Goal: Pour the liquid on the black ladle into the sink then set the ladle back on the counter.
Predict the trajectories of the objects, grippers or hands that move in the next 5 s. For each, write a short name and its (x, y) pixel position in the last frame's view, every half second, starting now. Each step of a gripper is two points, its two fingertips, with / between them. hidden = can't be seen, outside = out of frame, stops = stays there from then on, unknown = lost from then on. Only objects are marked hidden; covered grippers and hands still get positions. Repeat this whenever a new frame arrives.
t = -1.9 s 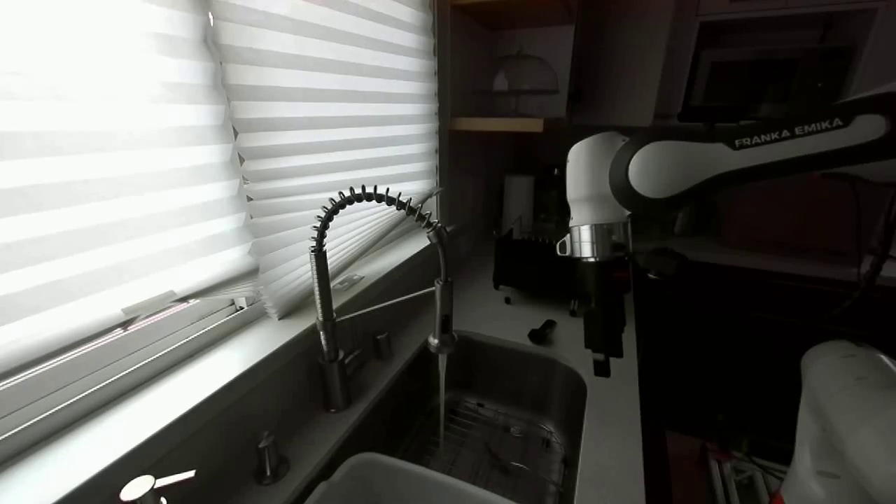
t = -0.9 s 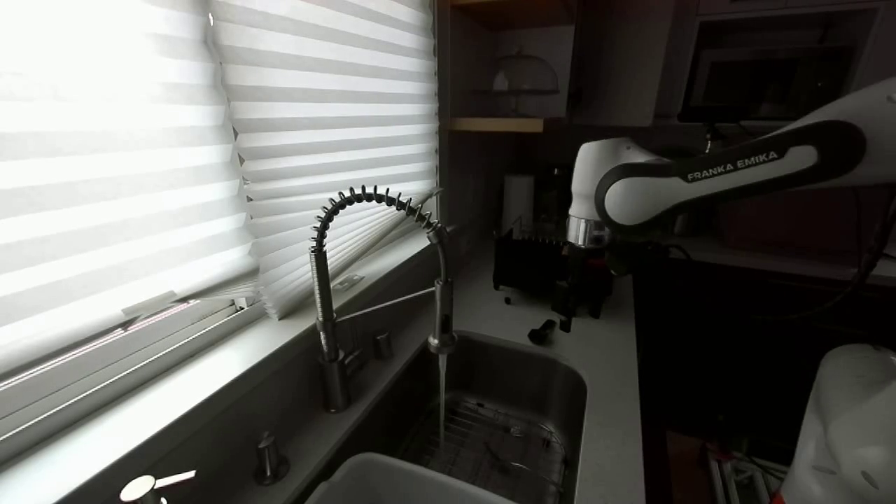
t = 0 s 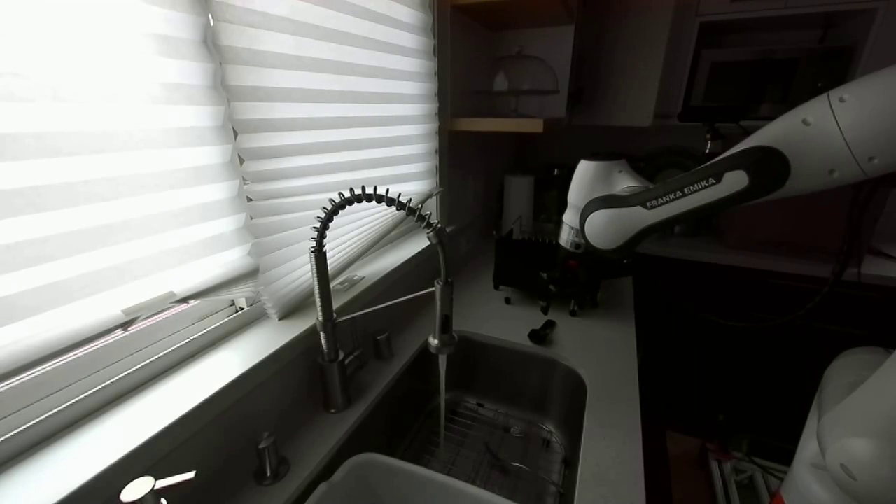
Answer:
black ladle: (542, 333) (542, 333) (542, 333) (542, 333) (542, 333) (541, 333) (540, 332) (536, 329) (526, 321) (510, 309) (494, 298)
gripper: (578, 307)/(545, 314) (581, 308)/(548, 311) (581, 313)/(548, 312) (570, 317)/(538, 314) (561, 322)/(529, 318) (551, 330)/(525, 325) (541, 330)/(532, 329) (540, 330)/(532, 328) (527, 321)/(519, 319) (508, 308)/(499, 307) (488, 288)/(479, 289)

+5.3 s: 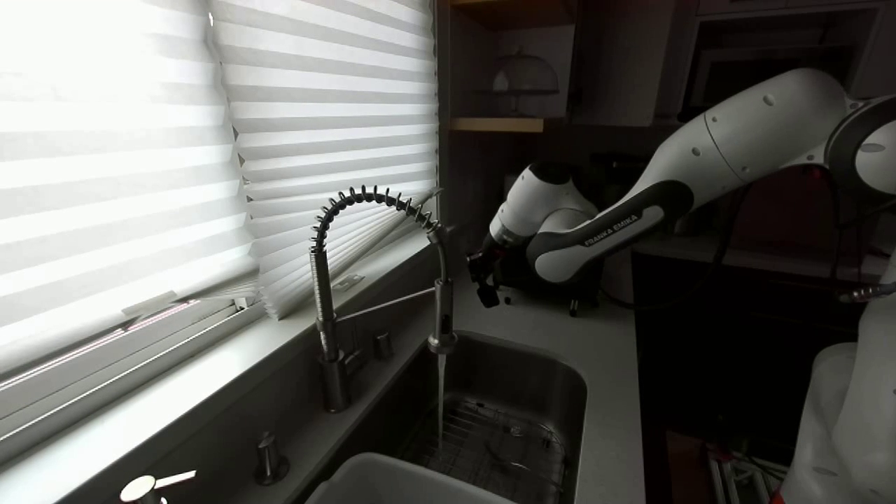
black ladle: (486, 291) (483, 273) (481, 260) (479, 254) (478, 249) (484, 267) (497, 308) (507, 324) (514, 320) (523, 315) (541, 312)
gripper: (481, 279)/(473, 280) (475, 258)/(467, 260) (477, 245)/(470, 247) (474, 230)/(466, 232) (474, 227)/(466, 229) (480, 248)/(472, 249) (495, 295)/(487, 294) (504, 335)/(496, 333) (502, 334)/(493, 331) (528, 309)/(520, 305) (548, 310)/(540, 305)

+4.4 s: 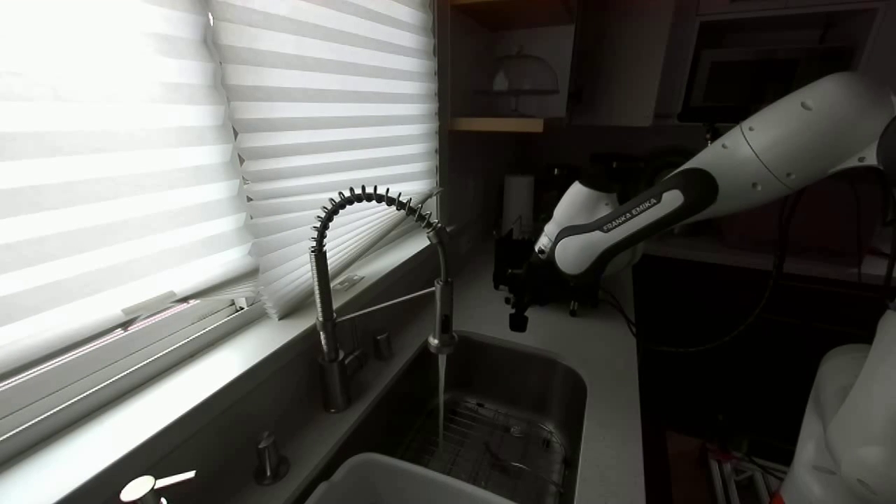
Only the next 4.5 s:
black ladle: (519, 316) (539, 311) (547, 318) (559, 329) stops
gripper: (522, 312)/(513, 308) (546, 308)/(538, 304) (555, 320)/(547, 315) (568, 332)/(560, 327) (575, 336)/(561, 326) (579, 319)/(552, 298) (578, 294)/(547, 276) (589, 280)/(553, 271) (596, 269)/(561, 272) (595, 251)/(566, 263)

